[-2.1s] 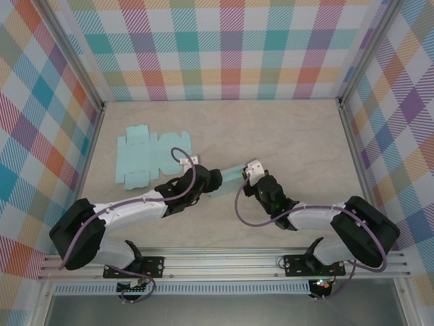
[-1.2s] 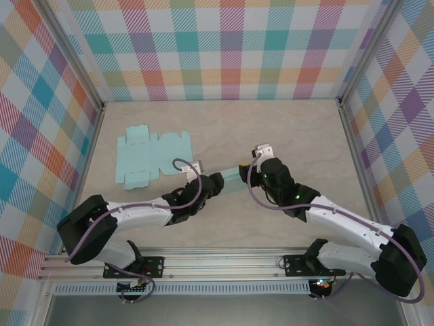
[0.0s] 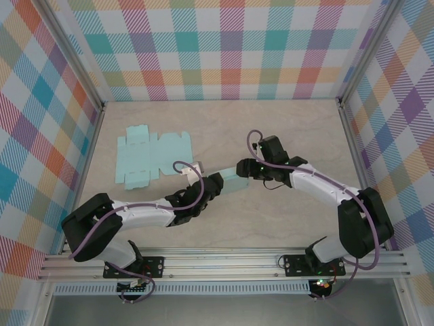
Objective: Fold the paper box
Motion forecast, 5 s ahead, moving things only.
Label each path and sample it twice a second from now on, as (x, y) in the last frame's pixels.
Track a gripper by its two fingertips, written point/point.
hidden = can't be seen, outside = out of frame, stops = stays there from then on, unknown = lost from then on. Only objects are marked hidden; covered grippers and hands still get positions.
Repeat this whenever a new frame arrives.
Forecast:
light blue folded paper box: (229, 181) (229, 180) (230, 180) (230, 180) (230, 180) (230, 179) (230, 181) (230, 181) (229, 178) (227, 175) (254, 157)
robot's left gripper: (206, 180)/(217, 176) (207, 181)/(213, 178) (207, 182)/(211, 180) (208, 181)/(212, 179) (209, 181)/(212, 179) (209, 180)/(212, 178) (197, 182)/(211, 180) (200, 164)/(220, 174) (216, 170)/(230, 186) (220, 171)/(225, 179) (246, 151)/(248, 159)
robot's right gripper: (239, 170)/(253, 171) (243, 171)/(248, 172) (244, 170)/(248, 171) (247, 169)/(253, 172) (249, 170)/(251, 170) (249, 168)/(251, 169) (249, 165)/(256, 170) (251, 154)/(267, 160) (277, 156)/(298, 162) (278, 162)/(301, 168) (296, 159)/(320, 165)

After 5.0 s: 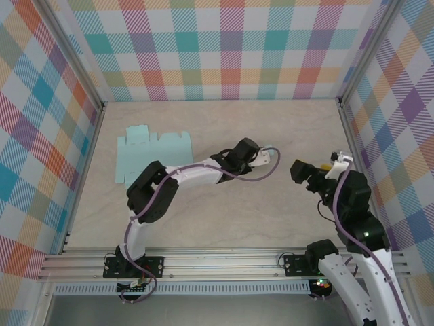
light blue folded paper box: (254, 157) (272, 148) stops
robot's left gripper: (247, 150)/(249, 159) (264, 145)/(265, 157) (252, 147)/(257, 170) (134, 136)/(157, 131) (126, 203)/(139, 184) (135, 198)/(141, 183) (134, 196)/(140, 183) (128, 178)/(133, 164) (136, 181)/(139, 168) (135, 184)/(138, 169) (136, 187)/(138, 174)
robot's right gripper: (297, 159)/(321, 165) (305, 160)/(329, 167) (300, 159)/(324, 166) (300, 159)/(325, 167) (290, 160)/(313, 167) (282, 160)/(305, 166) (280, 159)/(302, 165) stops

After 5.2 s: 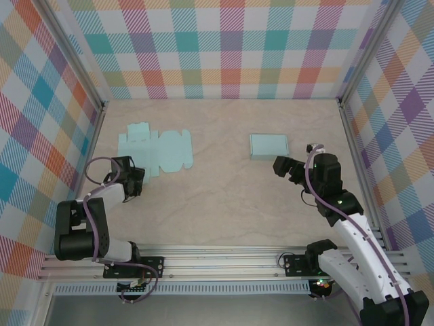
light blue die-cut box blank: (153, 153) (152, 147) (151, 141) (179, 144) (214, 147) (235, 151) (235, 154) (234, 158) (229, 163) (225, 168) (222, 173)
robot's left gripper: (138, 185)/(140, 174) (139, 180)/(140, 177) (131, 161)/(131, 161) (170, 146)/(170, 146) (189, 151)/(189, 151) (190, 155)/(190, 155) (190, 155)/(190, 155) (180, 128)/(197, 152) (194, 98)/(207, 130) (199, 113)/(204, 144) (200, 123)/(201, 147)
robot's right gripper: (278, 159)/(299, 165) (278, 160)/(299, 166) (276, 160)/(297, 166) (271, 154)/(291, 159) (264, 152)/(283, 148) (270, 152)/(289, 143) (272, 156)/(281, 147) (272, 160)/(272, 160) (261, 167)/(261, 166) (247, 173)/(247, 172) (246, 175)/(246, 174)

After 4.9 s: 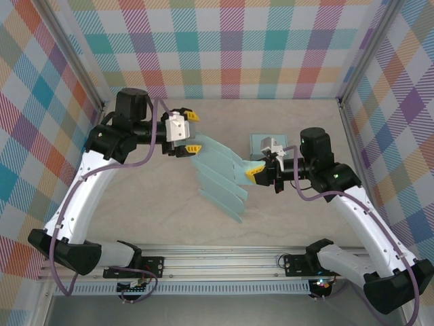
light blue die-cut box blank: (222, 173) (222, 173) (222, 177) (219, 176) (223, 171) (232, 170) (235, 184) (235, 191) (238, 187) (241, 183) (242, 182)
robot's left gripper: (199, 122)/(201, 146) (203, 121)/(204, 144) (202, 133)/(202, 137) (192, 141)/(192, 141) (201, 142)/(201, 142) (206, 150)/(206, 150) (217, 157)/(217, 157) (220, 162)/(220, 162) (223, 158)/(223, 158) (224, 156)/(224, 156) (227, 158)/(227, 158)
robot's right gripper: (246, 174)/(246, 173) (246, 175)/(246, 174) (246, 174)/(246, 173) (243, 172)/(243, 171) (246, 163)/(253, 157) (260, 145)/(274, 144) (265, 154)/(277, 158) (260, 158)/(273, 164) (252, 154)/(265, 160) (253, 152)/(257, 155) (260, 159)/(268, 163)

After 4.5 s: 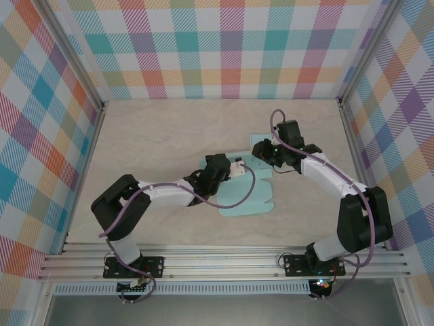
robot's left gripper: (224, 156)/(224, 156) (227, 158)/(227, 158) (227, 158)/(227, 158) (227, 158)/(227, 158) (227, 158)/(227, 158) (225, 157)/(225, 157) (226, 154)/(226, 154) (227, 156)/(227, 156) (230, 154)/(230, 154) (234, 154)/(234, 154) (235, 154)/(235, 154)
robot's right gripper: (253, 152)/(257, 155) (260, 159)/(268, 163) (275, 182)/(283, 187) (269, 176)/(278, 181) (265, 173)/(274, 177) (263, 170)/(269, 174) (261, 168)/(265, 171) (256, 170)/(261, 173) (286, 156)/(293, 160) (295, 153)/(299, 156) (281, 158)/(284, 161)

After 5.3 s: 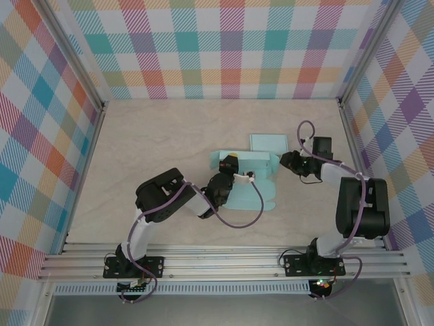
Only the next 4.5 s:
robot's left gripper: (235, 155)/(235, 155) (236, 155)/(236, 155) (235, 155)/(235, 155) (235, 155)/(235, 155) (235, 154)/(235, 154) (229, 150)/(231, 155) (192, 149)/(207, 155) (163, 161)/(189, 158) (189, 164)/(213, 162) (197, 167)/(220, 165)
robot's right gripper: (280, 160)/(284, 163) (272, 168)/(277, 170) (268, 168)/(274, 170) (264, 166)/(270, 167) (266, 164)/(268, 164) (267, 163)/(268, 163) (268, 164)/(269, 164) (267, 162)/(268, 162) (267, 168)/(268, 168) (266, 167)/(267, 167)

